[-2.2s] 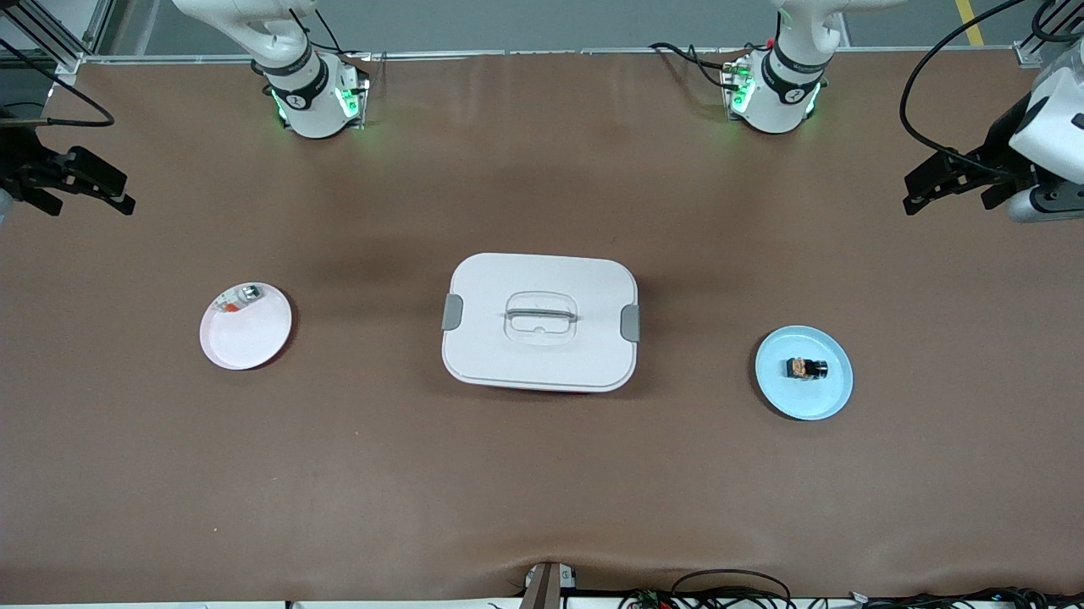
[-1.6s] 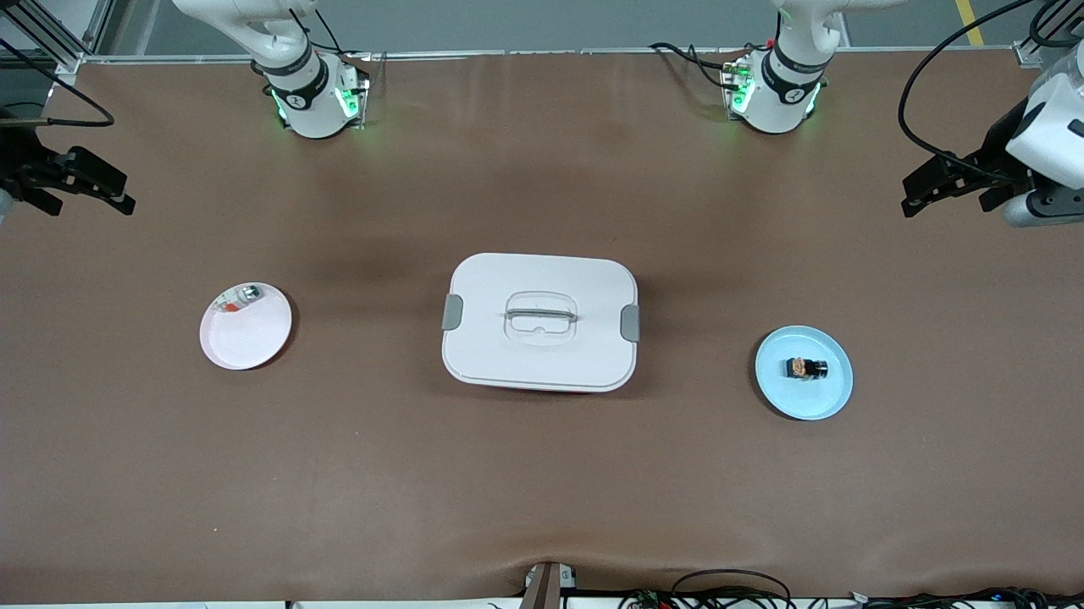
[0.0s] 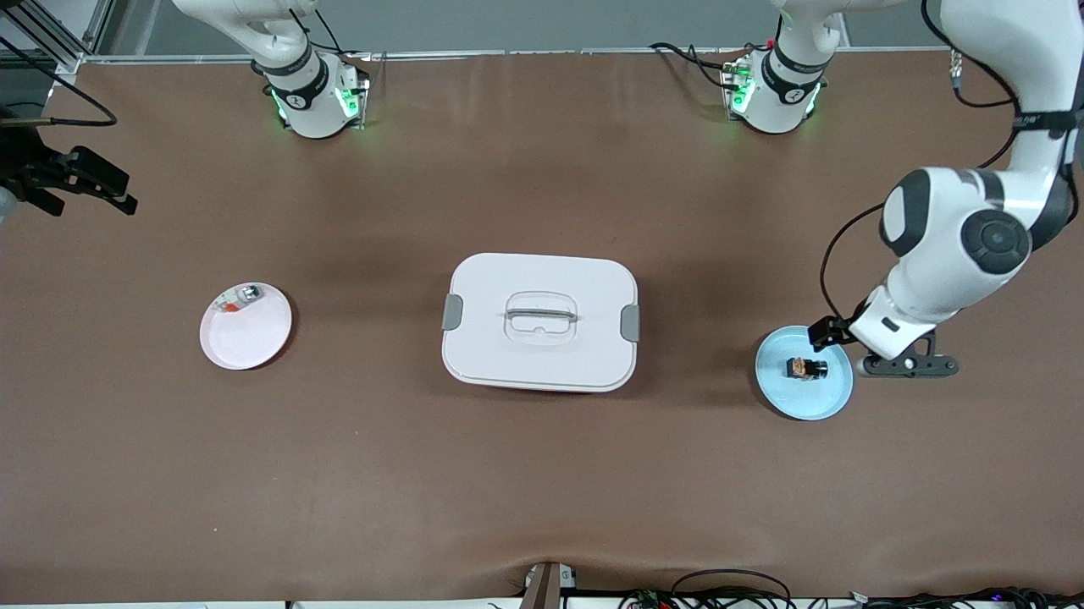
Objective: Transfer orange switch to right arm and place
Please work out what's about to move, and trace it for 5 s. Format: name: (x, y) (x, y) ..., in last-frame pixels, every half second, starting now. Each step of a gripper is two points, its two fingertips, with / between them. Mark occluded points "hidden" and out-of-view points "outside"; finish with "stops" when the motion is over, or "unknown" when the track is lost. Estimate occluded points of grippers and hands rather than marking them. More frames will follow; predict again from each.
black and orange switch: (806, 367) (806, 367) (806, 367) (806, 367) (806, 367) (806, 367) (806, 367) (808, 360) (799, 322) (725, 289) (627, 258)
robot's left gripper: (817, 348)/(869, 348) (798, 362)/(847, 364) (788, 365)/(834, 368) (790, 366)/(836, 369) (791, 365)/(836, 368) (785, 369)/(829, 372) (789, 374)/(823, 376) (798, 367)/(834, 370) (792, 329)/(832, 329) (714, 296)/(751, 286) (612, 259)/(644, 236)
robot's right gripper: (64, 210)/(132, 208) (64, 210)/(132, 209) (64, 210)/(131, 209) (64, 210)/(131, 209) (64, 210)/(131, 209) (64, 210)/(131, 209) (63, 210)/(131, 209) (64, 210)/(131, 209) (64, 206)/(132, 205) (110, 191)/(179, 182) (225, 165)/(291, 147)

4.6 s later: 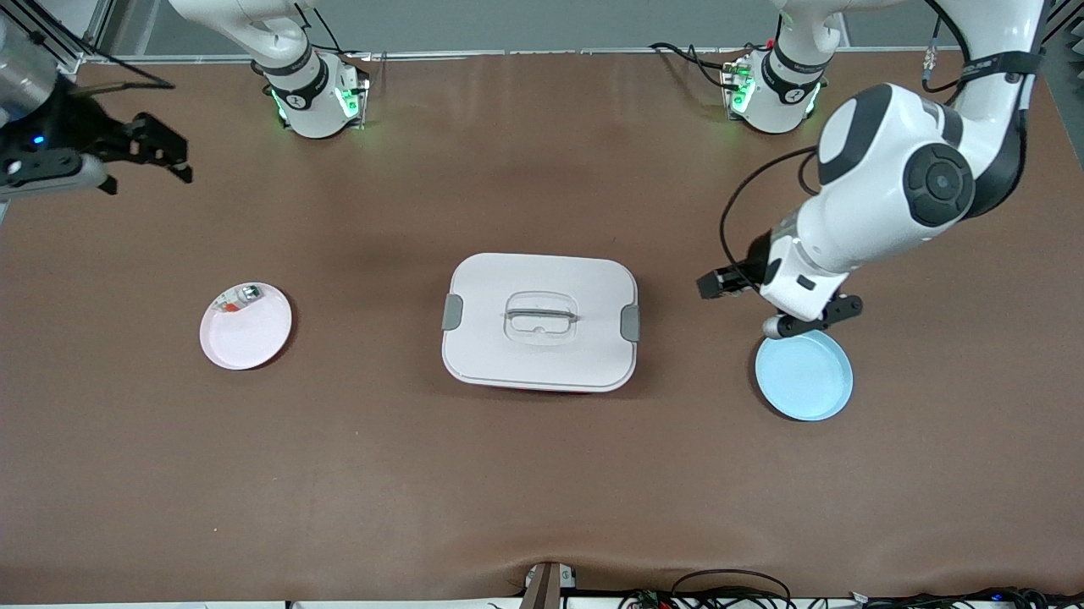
black and orange switch: (716, 286) (615, 255) (541, 240) (511, 247) (507, 250) stops
robot's left gripper: (704, 293)/(741, 282) (599, 255)/(630, 230) (525, 253)/(549, 220) (502, 256)/(521, 220) (499, 262)/(517, 226) stops
robot's right gripper: (118, 188)/(187, 177) (242, 161)/(307, 146) (347, 170)/(397, 158) (384, 170)/(418, 161) (444, 175)/(477, 168) (477, 193)/(510, 191) (497, 214)/(530, 215) (502, 225)/(537, 225) (483, 247)/(517, 247) (491, 246)/(526, 245) (512, 252)/(526, 251)

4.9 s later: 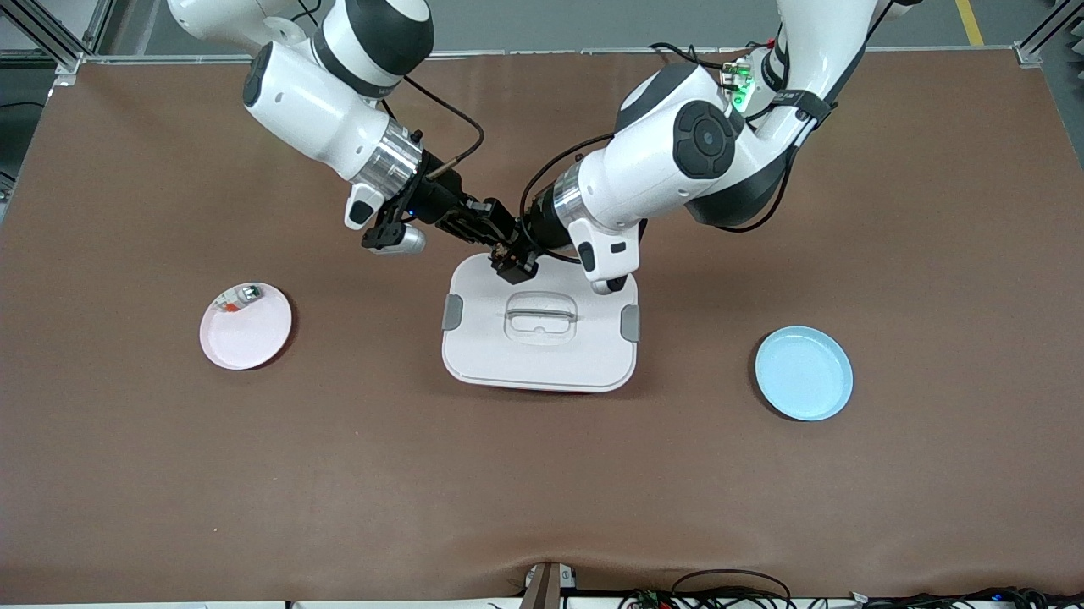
black and orange switch: (503, 252) (502, 252) (501, 251) (498, 248) (421, 240) (332, 245) (249, 273) (187, 297) (211, 309) (229, 320) (243, 329)
robot's left gripper: (496, 266)/(514, 229) (496, 266)/(514, 229) (497, 274)/(521, 226) (528, 302)/(550, 252) (603, 330)/(634, 285) (706, 342)/(752, 308) (817, 333)/(874, 311) (885, 280)/(951, 264) (902, 251)/(974, 242) (917, 223)/(991, 217) (909, 220)/(983, 215)
robot's right gripper: (511, 251)/(526, 250) (512, 252)/(526, 251) (512, 253)/(526, 252) (507, 248)/(521, 248) (443, 229)/(460, 224) (316, 248)/(333, 233) (210, 275)/(223, 255) (172, 308)/(180, 290) (205, 314)/(212, 297) (225, 332)/(231, 317) (238, 343)/(245, 328)

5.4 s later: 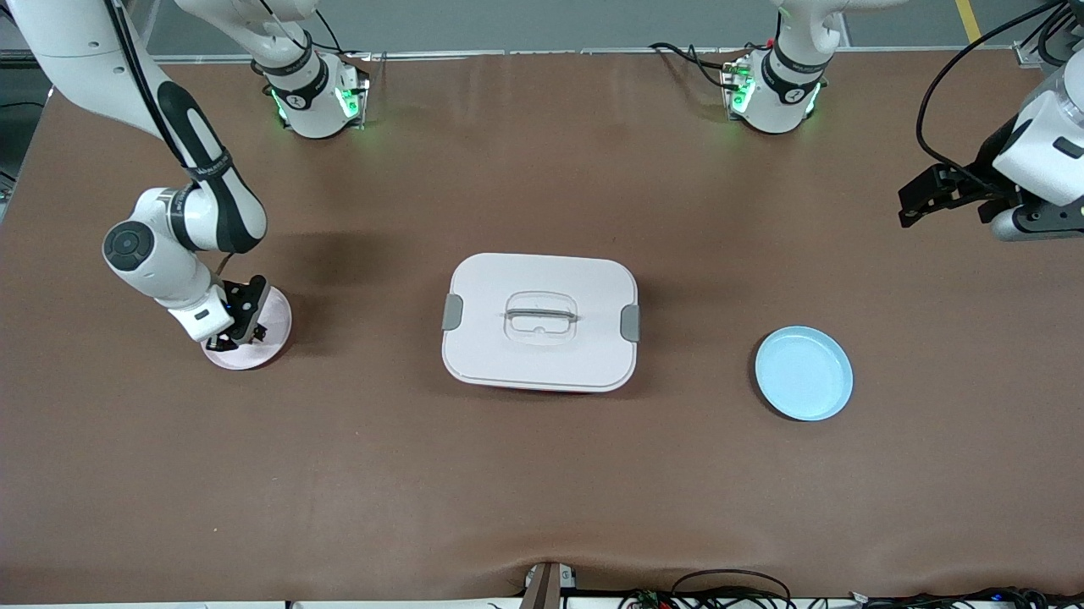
robot's left gripper: (905, 221)/(977, 217) (901, 223)/(972, 219) (903, 223)/(974, 219) (908, 224)/(979, 219) (913, 224)/(983, 218) (913, 223)/(984, 217) (912, 205)/(985, 203) (912, 201)/(985, 199) stops
robot's right gripper: (245, 341)/(251, 326) (247, 336)/(253, 322) (244, 342)/(254, 313) (230, 352)/(245, 311) (207, 333)/(239, 297) (192, 317)/(240, 306) (188, 299)/(240, 295) (158, 279)/(214, 275) (118, 259)/(181, 255) (83, 229)/(150, 225) (69, 200)/(137, 195)

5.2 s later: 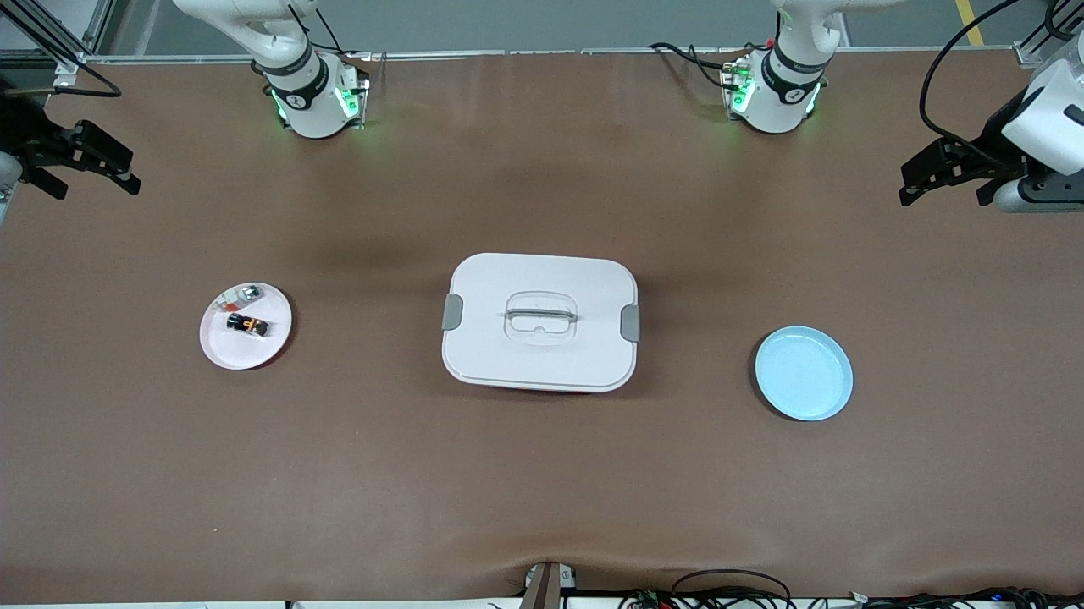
robot's right gripper: (68, 194)/(136, 190) (82, 197)/(148, 193) (82, 188)/(147, 184) (69, 187)/(137, 184) (69, 187)/(137, 185) (70, 187)/(138, 185) (71, 188)/(139, 185) (72, 188)/(140, 186) (72, 188)/(140, 186) (70, 188)/(139, 185) (41, 184)/(114, 182)

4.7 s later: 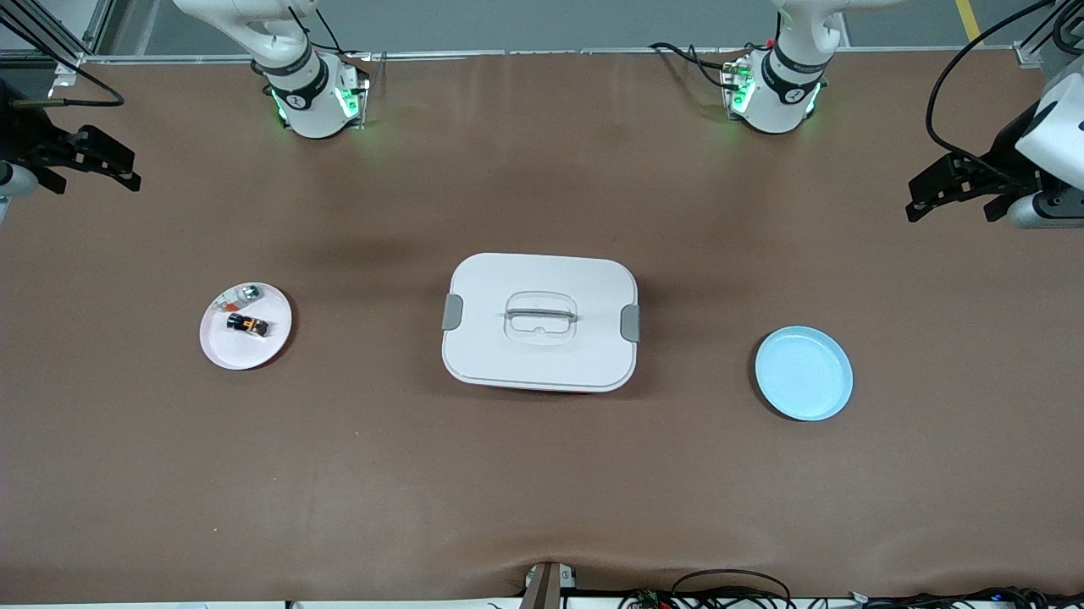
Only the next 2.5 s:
robot's right gripper: (67, 187)/(136, 185) (28, 189)/(103, 187) (39, 212)/(113, 210) stops

